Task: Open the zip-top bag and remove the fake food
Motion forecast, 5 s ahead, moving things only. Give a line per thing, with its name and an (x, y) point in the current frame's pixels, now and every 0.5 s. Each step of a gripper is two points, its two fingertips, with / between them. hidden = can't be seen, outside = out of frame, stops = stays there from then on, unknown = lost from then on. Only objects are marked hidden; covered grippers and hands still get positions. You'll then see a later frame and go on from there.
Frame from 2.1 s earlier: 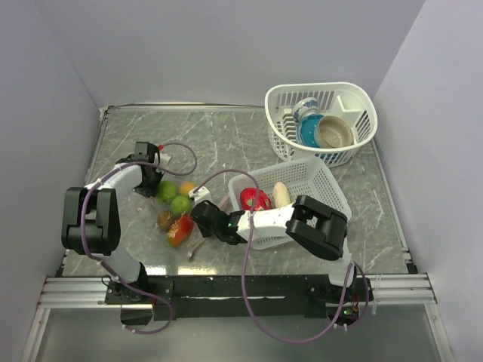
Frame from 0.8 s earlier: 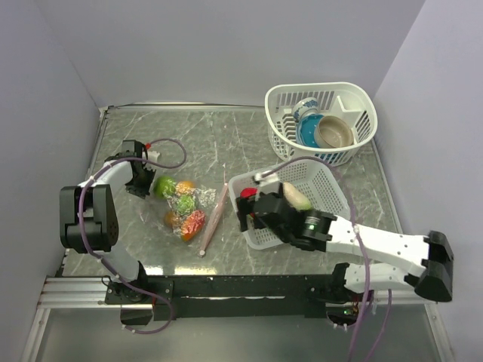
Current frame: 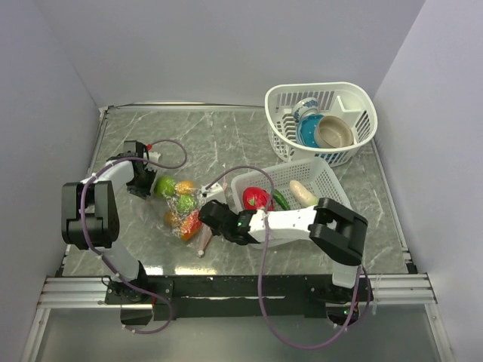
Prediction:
clear zip-top bag: (181, 211) (175, 214) (168, 217) (170, 219) (171, 219) (169, 219) (176, 217) (180, 216) (171, 202) (179, 219) (180, 222)
long green pepper: (282, 202) (281, 202) (281, 202) (281, 202) (282, 203) (283, 204) (290, 200) (297, 199) stops
red-orange mango: (190, 225) (177, 233) (171, 239) (168, 244) (181, 232) (208, 219) hidden (295, 221) (296, 219) (294, 216) (294, 215)
bumpy green fruit: (186, 204) (183, 209) (178, 215) hidden hidden (177, 213) (181, 215) (184, 216) (182, 215) (188, 221) (186, 221)
small orange: (186, 189) (186, 195) (185, 198) (188, 204) (187, 201) (178, 197) (188, 199) (193, 201) (189, 199) (197, 205) (196, 206)
brown kiwi: (173, 219) (168, 220) (162, 224) (162, 225) (163, 221) (160, 225) (165, 226) (168, 227) (171, 231) (185, 239) (180, 241)
green apple: (165, 186) (168, 189) (168, 193) (172, 195) (169, 196) (157, 193) (170, 192) (176, 192) (174, 187) (179, 201) (179, 201)
robot's left gripper: (146, 198)/(146, 198) (149, 196)/(149, 196) (152, 197)/(152, 197) (156, 199)/(156, 199) (151, 202)/(151, 202) (139, 202)/(139, 202) (144, 198)/(144, 198) (145, 191)/(145, 191) (139, 165)/(139, 165) (144, 206)/(144, 206) (143, 208)/(143, 208)
robot's right gripper: (212, 222)/(217, 220) (188, 229)/(209, 217) (171, 240)/(188, 223) (170, 252)/(183, 234) (192, 243)/(201, 233) (214, 230)/(225, 221) (264, 200)/(289, 203) (230, 212)/(230, 212) (220, 239)/(220, 239) (206, 239)/(207, 238) (195, 241)/(210, 230)

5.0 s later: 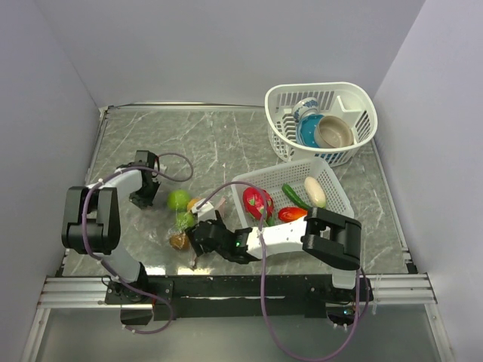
clear zip-top bag: (180, 222) (176, 219) (175, 219) (178, 219) (181, 214) (181, 214) (181, 214) (178, 214) (176, 213) (179, 214) (180, 214)
small orange: (195, 206) hidden (205, 211) hidden (199, 200) (199, 200) (199, 200) (201, 203) (201, 207) hidden (198, 208)
brown kiwi: (180, 241) (170, 239) (171, 238) (176, 239) (172, 232) (172, 232) (172, 232) (168, 231) (160, 227) (169, 230) (168, 229)
robot's left gripper: (143, 208)/(143, 208) (155, 206)/(155, 206) (157, 206)/(157, 206) (156, 206)/(156, 206) (148, 202)/(148, 202) (149, 202)/(149, 202) (148, 202)/(148, 202) (149, 202)/(149, 202) (154, 202)/(154, 202) (152, 202)/(152, 202) (150, 200)/(150, 200)
robot's right gripper: (193, 241)/(210, 230) (172, 231)/(193, 216) (173, 230)/(192, 218) (188, 230)/(202, 221) (235, 208)/(239, 207) (216, 219)/(222, 216) (201, 233)/(213, 225) (180, 230)/(198, 216) (171, 225)/(186, 213) (191, 227)/(205, 217) (240, 197)/(257, 195)

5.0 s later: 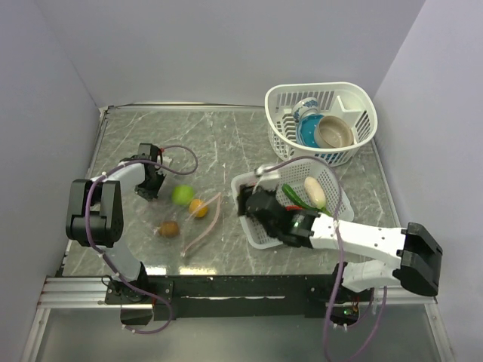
brown kiwi: (168, 228) (168, 228) (168, 228) (168, 228) (169, 228) (172, 227) (176, 224) stops
robot's right gripper: (239, 198)/(257, 195) (245, 193)/(271, 193) (201, 218)/(224, 205) (190, 221)/(207, 209) (198, 222)/(205, 217) (187, 217)/(207, 203) (189, 218)/(205, 208) (200, 213)/(215, 204) (263, 187)/(281, 188) (242, 206)/(263, 202) (214, 226)/(215, 225)

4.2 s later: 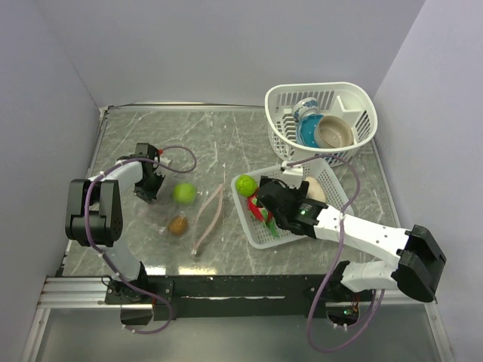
clear zip-top bag: (183, 211) (183, 211) (183, 211) (182, 211) (176, 214) (171, 215) (172, 216) (177, 217) (181, 216) stops
brown kiwi: (178, 225) (178, 225) (178, 225) (176, 227) (168, 231) (165, 234) hidden (198, 226) (226, 211) hidden (285, 215)
green apple: (184, 193) (184, 193) (184, 193) (184, 194) (183, 200) (182, 204) (186, 206) (188, 202) (187, 198) stops
robot's right gripper: (265, 193)/(291, 196) (228, 219)/(231, 218) (200, 222)/(201, 221) (188, 228)/(198, 220) (171, 242)/(189, 224) (154, 243)/(171, 224) (160, 244)/(171, 232) (191, 238)/(203, 227) (255, 198)/(271, 197) (254, 195)/(281, 194) (221, 217)/(222, 217)

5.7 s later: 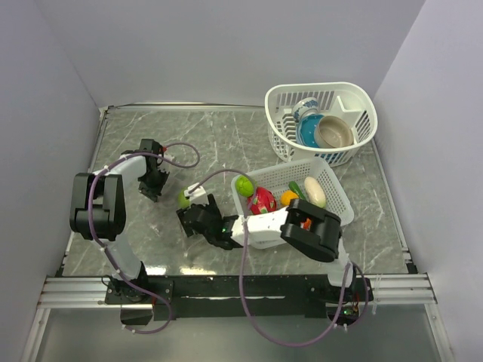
clear zip-top bag: (180, 213) (175, 205) (172, 201) (177, 205) (183, 197) (185, 191) (184, 191) (183, 199) (183, 203) (182, 200) (183, 198)
green apple: (189, 198) hidden hidden (183, 187) (192, 190) (196, 186) (193, 186) (189, 188) (191, 186) (193, 182) (193, 181)
robot's left gripper: (157, 201)/(157, 201) (158, 202)/(158, 202) (161, 206)/(161, 206) (161, 207)/(161, 207) (162, 182)/(162, 182) (173, 174)/(173, 174) (171, 156)/(171, 156) (165, 181)/(165, 181) (160, 187)/(160, 187) (148, 177)/(168, 185) (181, 164)/(197, 171)
robot's right gripper: (187, 221)/(205, 211) (173, 204)/(195, 193) (179, 198)/(197, 188) (195, 196)/(201, 193) (189, 202)/(199, 197) (193, 210)/(208, 202) (193, 213)/(214, 203) (192, 215)/(211, 206) (193, 217)/(208, 210) (187, 209)/(203, 202) (191, 214)/(206, 208)

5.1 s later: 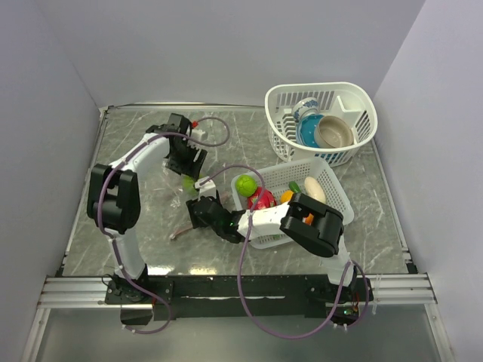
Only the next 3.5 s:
clear zip-top bag: (183, 198) (185, 196) (187, 192) (189, 200) (185, 205) (184, 207) (183, 209) (180, 212)
green apple: (192, 182) (193, 177) (189, 179) (182, 196) (178, 205) (177, 206) (186, 204) (212, 195)
robot's left gripper: (182, 174)/(197, 180) (185, 172)/(198, 177) (189, 171)/(204, 177) (190, 189)/(199, 193) (194, 202)/(202, 204) (194, 201)/(201, 203) (186, 200)/(196, 202) (172, 200)/(182, 201)
robot's right gripper: (192, 214)/(206, 208) (190, 215)/(209, 207) (184, 210)/(203, 202) (184, 211)/(204, 202) (173, 216)/(195, 206) (170, 213)/(191, 204) (181, 218)/(198, 209) (199, 207)/(219, 199)

